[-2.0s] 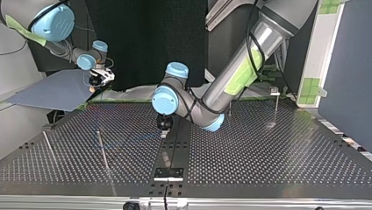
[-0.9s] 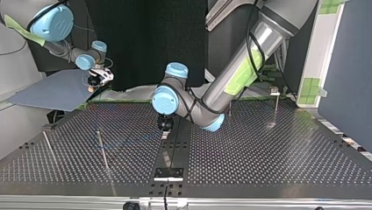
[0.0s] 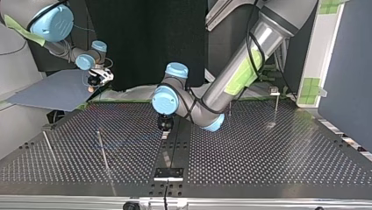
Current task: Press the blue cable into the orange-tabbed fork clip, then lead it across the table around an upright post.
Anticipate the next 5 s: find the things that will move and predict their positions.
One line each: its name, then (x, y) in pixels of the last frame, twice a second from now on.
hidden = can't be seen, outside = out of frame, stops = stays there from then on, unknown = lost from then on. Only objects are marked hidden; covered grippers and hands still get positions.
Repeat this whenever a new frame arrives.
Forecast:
blue cable: (110, 135) (110, 135) (110, 135) (110, 135) (113, 120) (116, 105) (119, 90) (131, 84) (142, 78) stops

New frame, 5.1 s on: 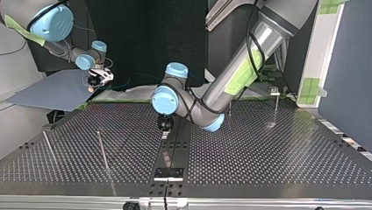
robot's left gripper: (164, 134) (164, 134) (164, 134) (164, 134) (164, 134) (164, 134) (164, 134) (164, 134) (163, 134) (163, 134) (160, 125)

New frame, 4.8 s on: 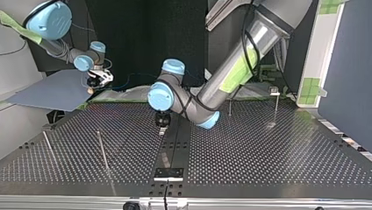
blue cable: (144, 77) (146, 73) (145, 74) (145, 80) (139, 88) (143, 82) (145, 79) (146, 77) stops
robot's left gripper: (161, 130) (163, 125) (158, 126) (155, 129) (147, 132) (138, 131) (128, 129) (116, 126) (125, 126) (132, 129) (134, 131)
robot's right gripper: (93, 90) (101, 82) (99, 81) (100, 92) (93, 100) (97, 94) (104, 85) stops

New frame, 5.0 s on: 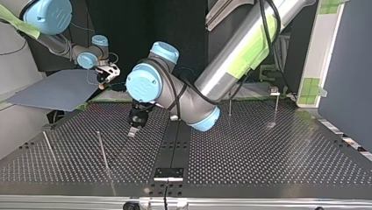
blue cable: (146, 76) (146, 76) (146, 77) (144, 83) (140, 90) (134, 97) (128, 103) (118, 109) (107, 112) (95, 113) (88, 114)
robot's left gripper: (134, 131) (134, 131) (131, 130) (126, 119) (121, 110) (117, 105) (117, 106) (122, 109) (122, 109) (116, 108) (106, 111)
robot's right gripper: (104, 85) (104, 85) (104, 86) (103, 92) (101, 92) (93, 101) (85, 112) (76, 118) (60, 125) (45, 132) (38, 133)

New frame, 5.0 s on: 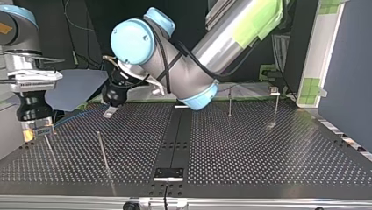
blue cable: (88, 114) (91, 113) (96, 113) (100, 116) (102, 119) (97, 125) (98, 136) (100, 145) (103, 148) (106, 148) (108, 147)
robot's left gripper: (106, 111) (101, 113) (117, 117) (131, 119) (133, 122) (124, 133) (131, 148) (130, 155) (129, 167) (133, 154) (135, 148)
robot's right gripper: (38, 133) (44, 133) (49, 133) (53, 132) (54, 132) (53, 134) (47, 145) (54, 152) (65, 148) (76, 142) (90, 131)

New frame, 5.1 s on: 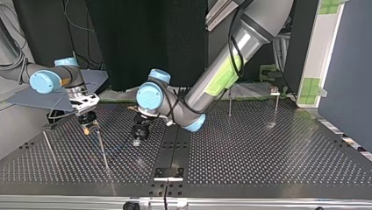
blue cable: (109, 147) (109, 144) (108, 143) (108, 140) (108, 136) (108, 135) (107, 134) (106, 133) (113, 132) (116, 130) (117, 131)
robot's left gripper: (137, 145) (140, 141) (140, 142) (140, 142) (140, 142) (141, 141) (139, 138) (140, 130) (149, 116) (155, 106) (159, 99)
robot's right gripper: (91, 129) (98, 119) (105, 109) (110, 100) (114, 90) (117, 82) stops

